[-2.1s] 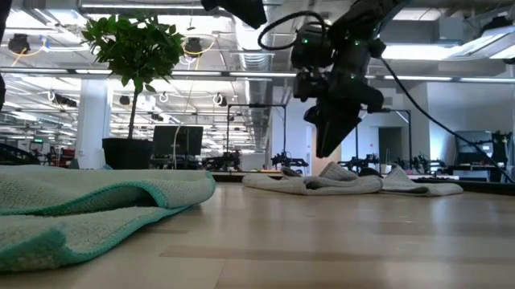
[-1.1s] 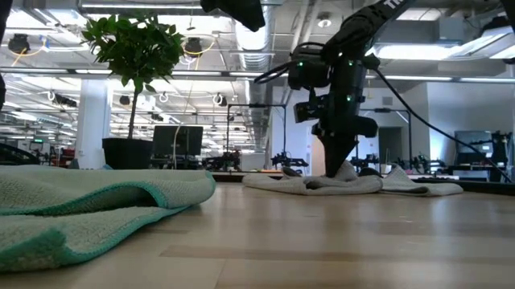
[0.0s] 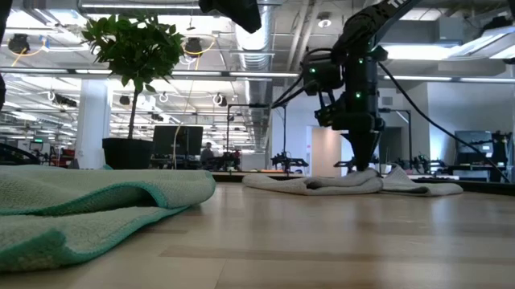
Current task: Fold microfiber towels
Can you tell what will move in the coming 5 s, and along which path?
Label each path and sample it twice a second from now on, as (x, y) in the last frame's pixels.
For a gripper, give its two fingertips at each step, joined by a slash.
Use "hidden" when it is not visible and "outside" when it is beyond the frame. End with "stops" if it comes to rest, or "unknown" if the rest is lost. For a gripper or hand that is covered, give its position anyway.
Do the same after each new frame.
grey waffle-weave towel: (318, 183) (318, 183) (318, 183) (318, 183) (318, 183) (312, 183) (330, 173) (409, 165) (475, 175) (478, 176) (492, 173)
robot's left gripper: (255, 33)/(259, 30) (250, 36)/(254, 33) (248, 37)/(252, 34) (248, 37)/(252, 34) (248, 37)/(251, 34) (248, 37)/(252, 34) (248, 31)/(252, 28) (248, 28)/(252, 24) (250, 27)/(253, 23) (256, 23)/(262, 17) (262, 17)/(267, 11)
robot's right gripper: (362, 170)/(365, 169) (375, 143)/(365, 145) (379, 159)/(361, 160) (366, 190)/(345, 185) (364, 202)/(347, 197) (344, 198)/(343, 198) (350, 156)/(350, 156) (442, 103)/(442, 103) outside outside outside

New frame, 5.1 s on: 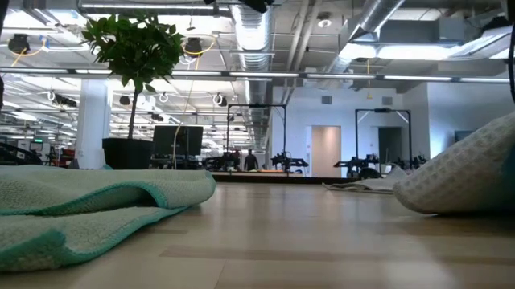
robot's left gripper: (267, 11)/(272, 4) outside stops

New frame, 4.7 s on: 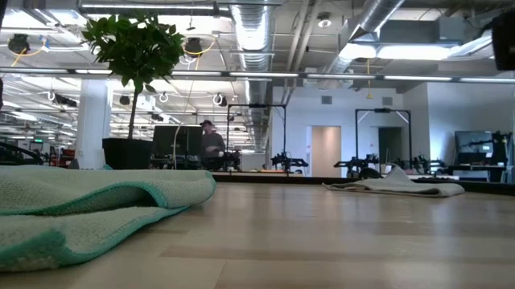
grey waffle-weave towel: (397, 185) (397, 185) (397, 185) (397, 185) (397, 185) (397, 185) (396, 185) (391, 186) (374, 188) (366, 189) (366, 189)
robot's left gripper: outside outside outside outside outside outside outside (267, 0)/outside (267, 0)/outside stops
robot's right gripper: outside outside outside (430, 61)/(430, 67) (404, 124)/(410, 124) (390, 163)/(395, 160) (373, 188)/(377, 185) (362, 190)/(366, 187) (336, 191)/(338, 192) (310, 172)/(314, 172) (298, 178)/(303, 179)

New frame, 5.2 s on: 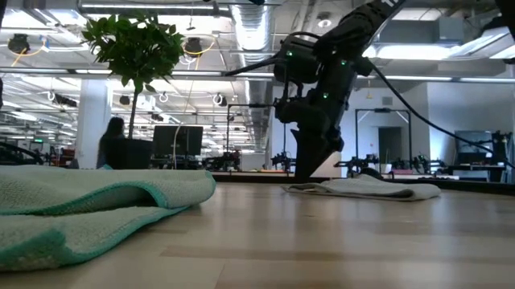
grey waffle-weave towel: (366, 189) (366, 189) (362, 184) (347, 166) (340, 153) (340, 152) (339, 152) stops
robot's left gripper: (264, 3)/outside (263, 4)/outside (259, 6)/outside (257, 13)/(261, 4) (281, 62)/(285, 60) (291, 72)/(294, 72) (291, 80)/(293, 81) (295, 94)/(296, 96) (295, 95)/(296, 97) (292, 99)/(292, 99) (288, 105)/(288, 105)
robot's right gripper: (298, 178)/(302, 179) (301, 190)/(305, 189) (302, 181)/(302, 181) (310, 116)/(310, 116) (315, 98)/(315, 98) (315, 96)/(315, 97) (315, 96)/(315, 96) (312, 94)/(312, 95) (312, 94)/(312, 95) (312, 94)/(312, 95) (311, 90)/(311, 90)

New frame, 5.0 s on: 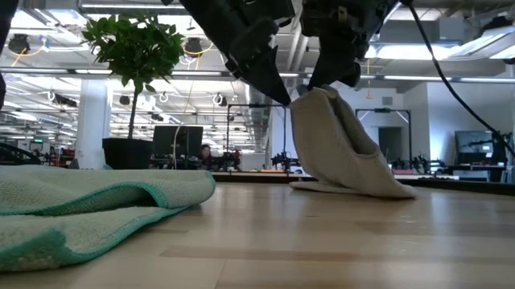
grey waffle-weave towel: (336, 149) (336, 145) (319, 118) (298, 92) (279, 92) (281, 101) (307, 124) (330, 144) (329, 155) (323, 164) (319, 172)
robot's left gripper: (288, 105)/(288, 105) (274, 101)/(274, 101) (258, 30)/(258, 30) outside outside (222, 2)/(222, 2) (205, 48)/(205, 48) (204, 87)/(204, 87) (218, 104)/(218, 104) (213, 132)/(213, 132) (209, 140)/(209, 140)
robot's right gripper: (311, 90)/(311, 90) (312, 79)/(312, 79) (342, 39)/(342, 39) (358, 11)/(358, 11) (352, 24)/(352, 25) (355, 31)/(355, 31) (396, 68)/(396, 68) (451, 101)/(451, 101) (439, 116)/(439, 116) (404, 131)/(404, 131) (389, 150)/(390, 150)

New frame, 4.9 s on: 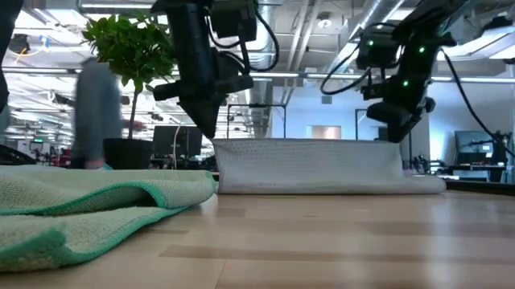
grey waffle-weave towel: (318, 171) (322, 177) (326, 182) (330, 187) (330, 187) (330, 187) (330, 187) (328, 187) (327, 186) (291, 175) (310, 176)
robot's left gripper: (209, 139)/(209, 139) (207, 141)/(207, 141) (203, 141)/(209, 142) (209, 140)/(215, 141) (221, 135)/(222, 136) (236, 161)/(234, 164) (231, 173)/(230, 178) (230, 190)/(227, 196) (222, 183)/(221, 183) (226, 130)/(226, 130) (300, 133)/(300, 133)
robot's right gripper: (391, 148)/(391, 147) (385, 153)/(386, 152) (381, 154)/(386, 151) (375, 130)/(383, 131) (377, 94)/(381, 100) (378, 93)/(381, 99) (378, 93)/(381, 99) (377, 92)/(381, 99) (379, 86)/(382, 94) (380, 78)/(384, 86) (380, 78)/(383, 86)

